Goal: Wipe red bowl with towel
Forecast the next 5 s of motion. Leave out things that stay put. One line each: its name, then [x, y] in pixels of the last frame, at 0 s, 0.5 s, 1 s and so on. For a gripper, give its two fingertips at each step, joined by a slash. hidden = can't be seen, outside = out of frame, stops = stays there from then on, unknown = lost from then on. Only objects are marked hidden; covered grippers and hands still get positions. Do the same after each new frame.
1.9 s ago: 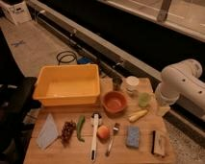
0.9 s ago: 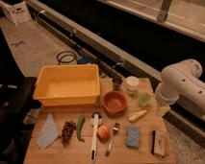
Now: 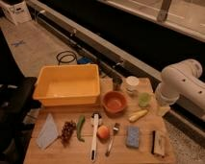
robot's right gripper: [159, 116]/[154, 97] [158, 115]/[151, 96] [141, 115]/[130, 96] [131, 118]/[117, 100] [124, 116]/[110, 99] [100, 115]/[86, 100] [83, 115]/[67, 103] [81, 116]/[65, 104] [68, 120]/[52, 111] [55, 127]/[37, 120] [54, 129]/[36, 122]

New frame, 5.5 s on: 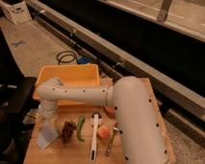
light blue towel: [48, 133] [47, 133] [44, 134] [40, 133] [39, 129] [56, 125] [68, 123] [73, 120] [83, 115] [101, 107] [104, 106]
robot's right gripper: [54, 131]/[37, 124] [53, 133]/[36, 126] [49, 132]/[42, 129] [45, 130]/[43, 129] [43, 123]/[42, 122] [62, 120]/[61, 119] [77, 118]/[76, 117] [77, 118]/[77, 117] [92, 111]/[91, 110] [112, 105]/[111, 103] [113, 104]/[112, 103]

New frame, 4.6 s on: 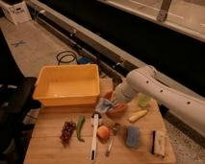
light blue towel: [105, 106] [104, 106] [110, 100] [111, 98] [110, 98] [112, 97] [113, 96] [109, 99] [110, 103] [110, 98] [107, 99]
robot's right gripper: [113, 104]/[112, 103] [113, 104]/[112, 103] [118, 98]/[118, 96] [118, 97]/[117, 96] [115, 100]/[115, 99] [122, 102]/[122, 101] [120, 95]/[119, 94] [114, 99]/[114, 98] [119, 105]/[119, 104] [118, 97]/[118, 96] [113, 99]/[113, 98]

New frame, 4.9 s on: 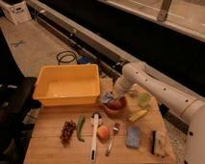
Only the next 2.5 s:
light blue towel: [107, 98] [106, 102] [114, 100] [108, 98] [106, 102] [113, 102]
robot's right gripper: [114, 97]/[114, 96] [113, 103]/[113, 102] [121, 99]/[120, 98] [115, 97]/[114, 96] [114, 102]/[114, 101] [120, 102]/[120, 101]

